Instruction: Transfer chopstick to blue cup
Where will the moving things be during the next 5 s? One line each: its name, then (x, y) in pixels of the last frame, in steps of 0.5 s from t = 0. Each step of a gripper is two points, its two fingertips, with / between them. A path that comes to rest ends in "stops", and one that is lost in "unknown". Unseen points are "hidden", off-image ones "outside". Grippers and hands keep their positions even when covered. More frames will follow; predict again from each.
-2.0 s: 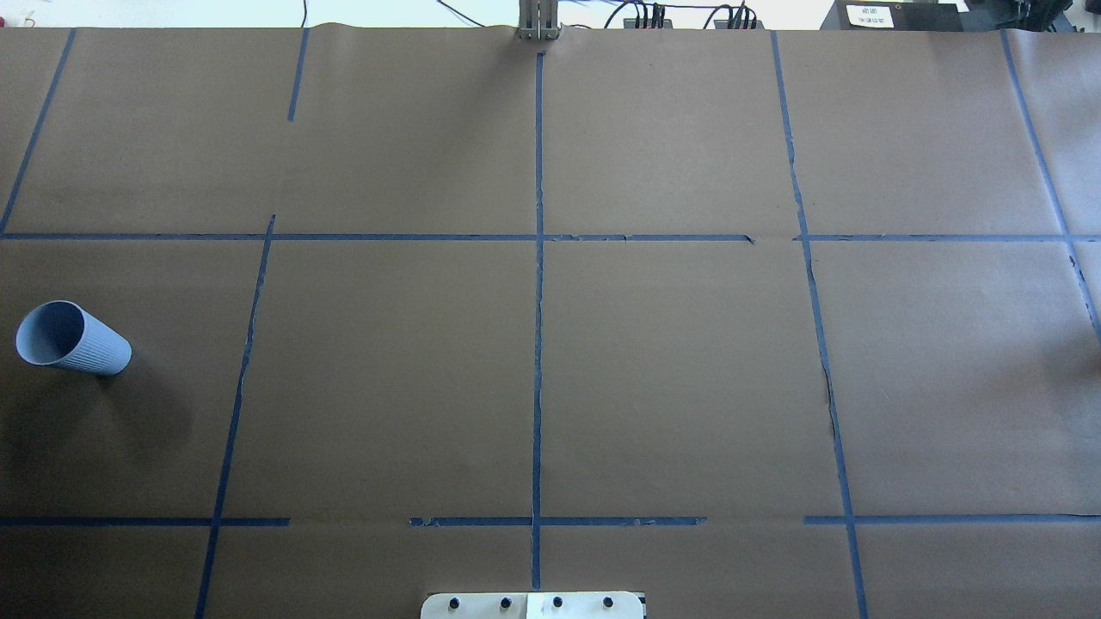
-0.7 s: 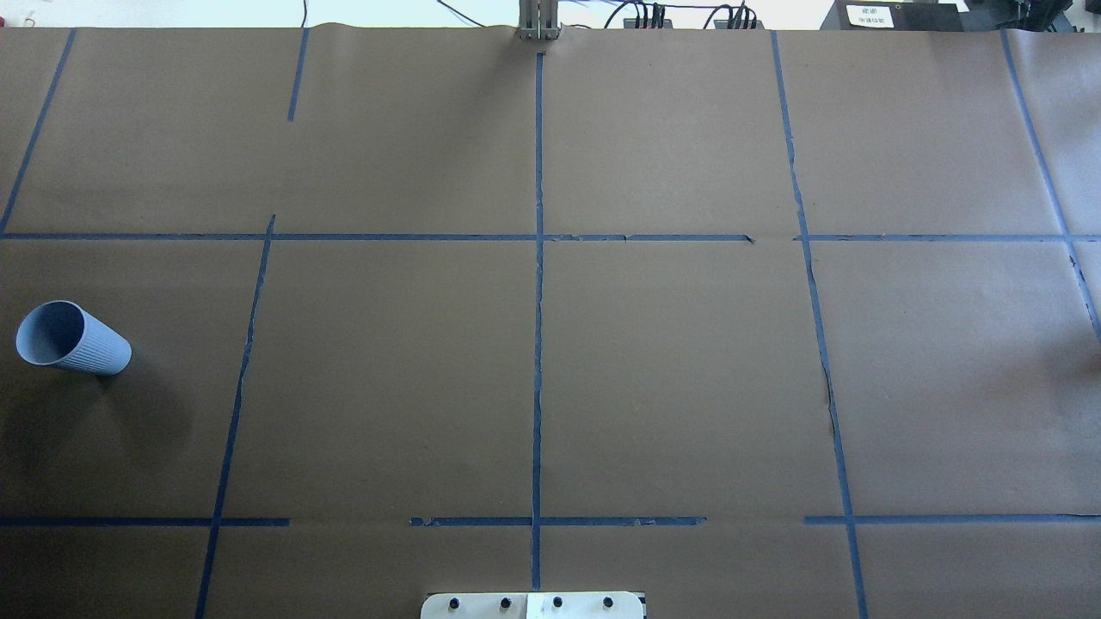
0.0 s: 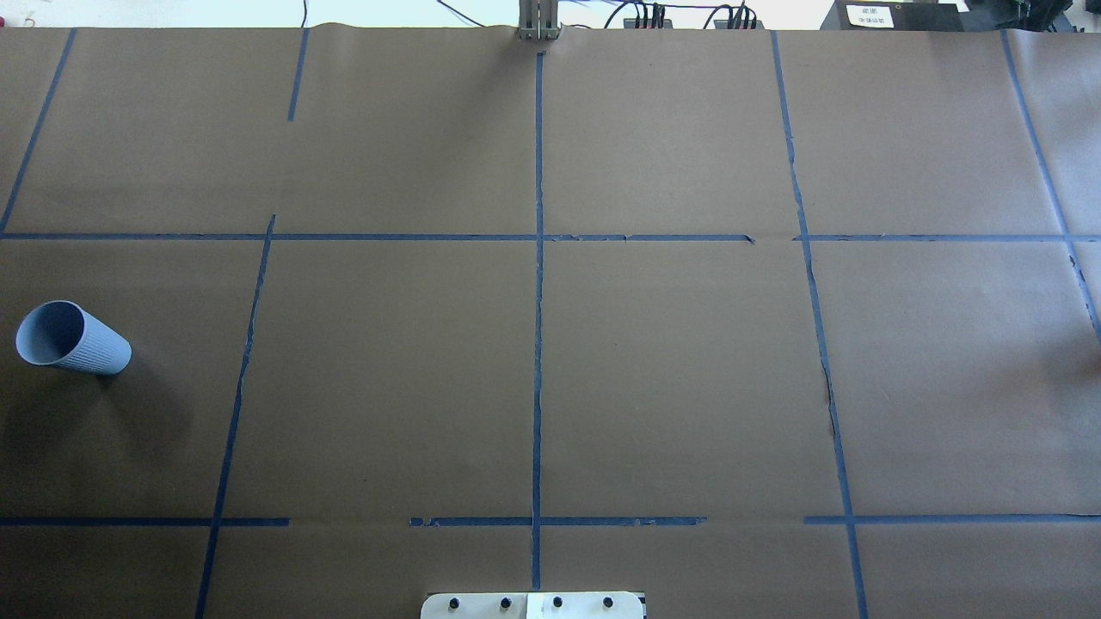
blue cup: (74, 339) (74, 339) (74, 339) (74, 339) (75, 339) (79, 339) (86, 335) (132, 298) (366, 275) (505, 301) (517, 306)
robot's left gripper: outside outside outside/(36, 312) outside/(55, 333) outside/(63, 340) (32, 341)/(42, 341) (47, 337)/(51, 336) (136, 271)/(140, 270) (355, 292)/(358, 291) (484, 312)/(487, 311) (503, 314)/(506, 313)

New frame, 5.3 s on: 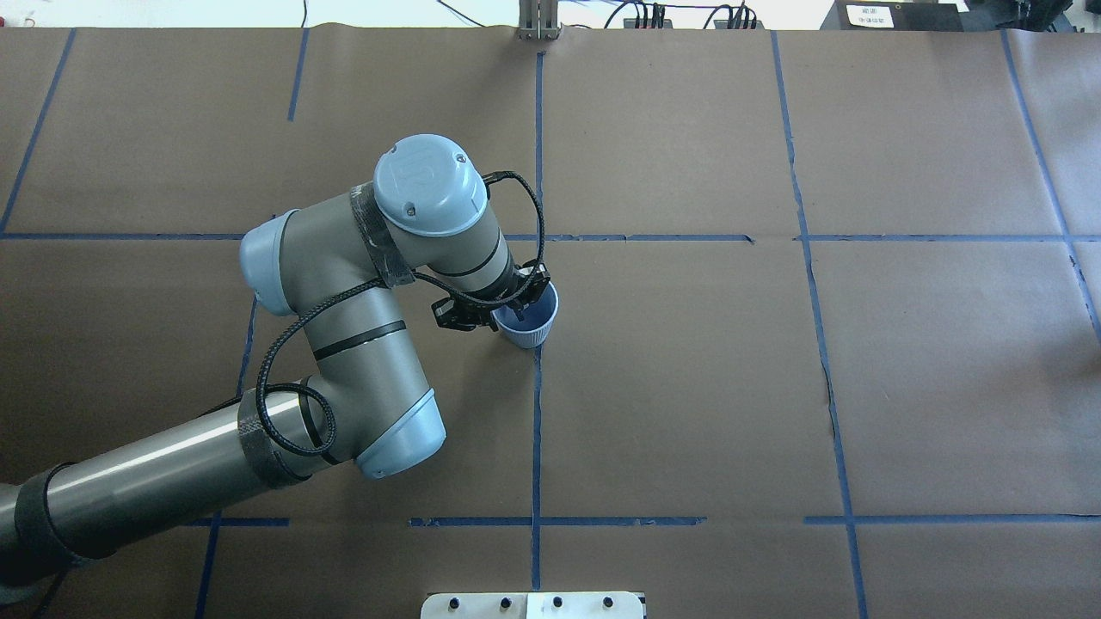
robot's left gripper: (496, 320)/(515, 312) (476, 318)/(541, 290) (405, 277)/(480, 237) (290, 219)/(368, 167) (261, 210)/(340, 155) (258, 212)/(338, 156) stops

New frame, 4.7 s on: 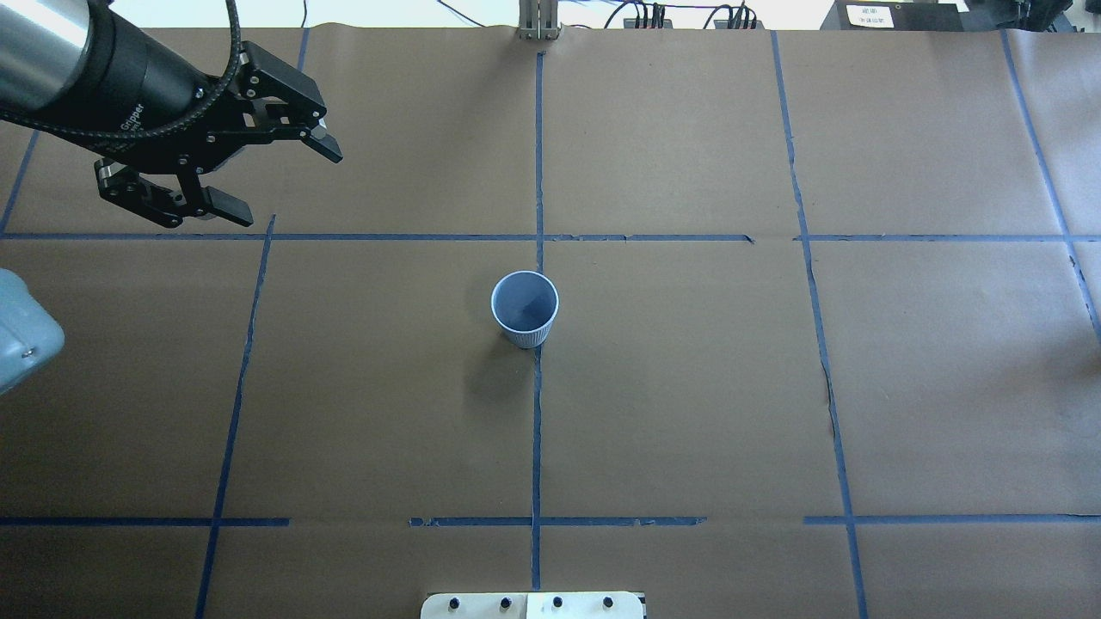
pink chopstick: hidden hidden hidden (930, 164) (750, 225) (645, 289) (534, 291) (493, 295) (500, 302) (512, 321) (515, 329)
robot's left gripper: (253, 213)/(334, 155) (234, 218)/(315, 163) (119, 201)/(201, 159) outside/(53, 156) outside outside outside stops
robot's right gripper: outside outside outside (916, 159)/(923, 161) (728, 232)/(734, 236) (577, 307)/(584, 310) (491, 295)/(497, 299) (490, 297)/(495, 300) (500, 303)/(505, 306) (511, 319)/(516, 322) (501, 316)/(532, 332)

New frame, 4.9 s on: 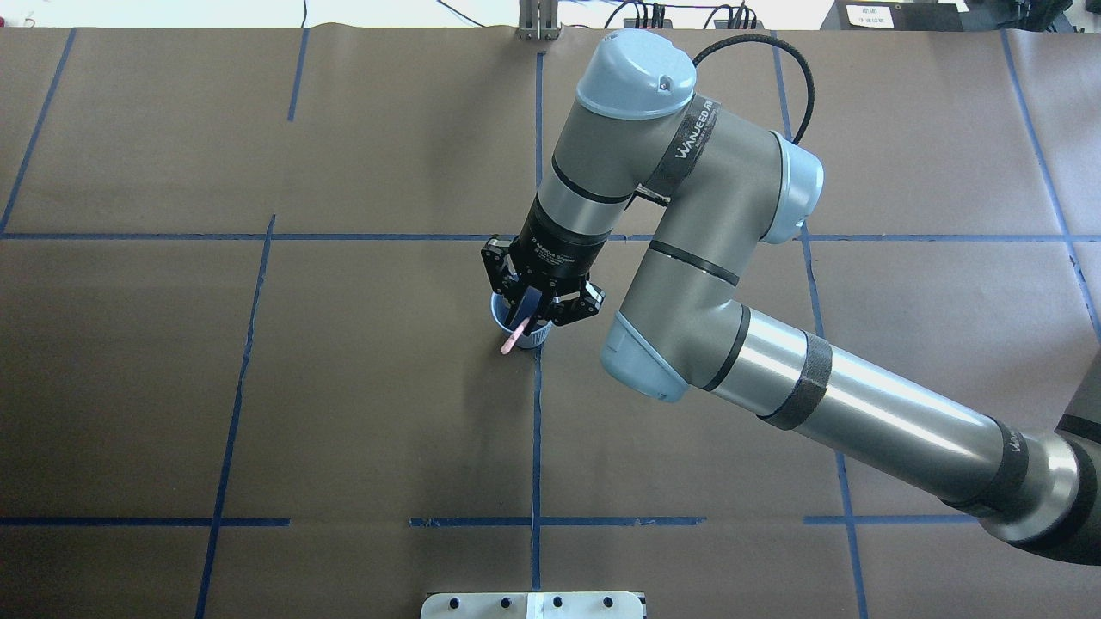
robot's right gripper: (507, 320)/(527, 331) (486, 284)/(550, 320) (570, 213)/(641, 242) (782, 151)/(851, 157) (960, 165)/(1027, 162) (1071, 173)/outside outside outside outside outside outside

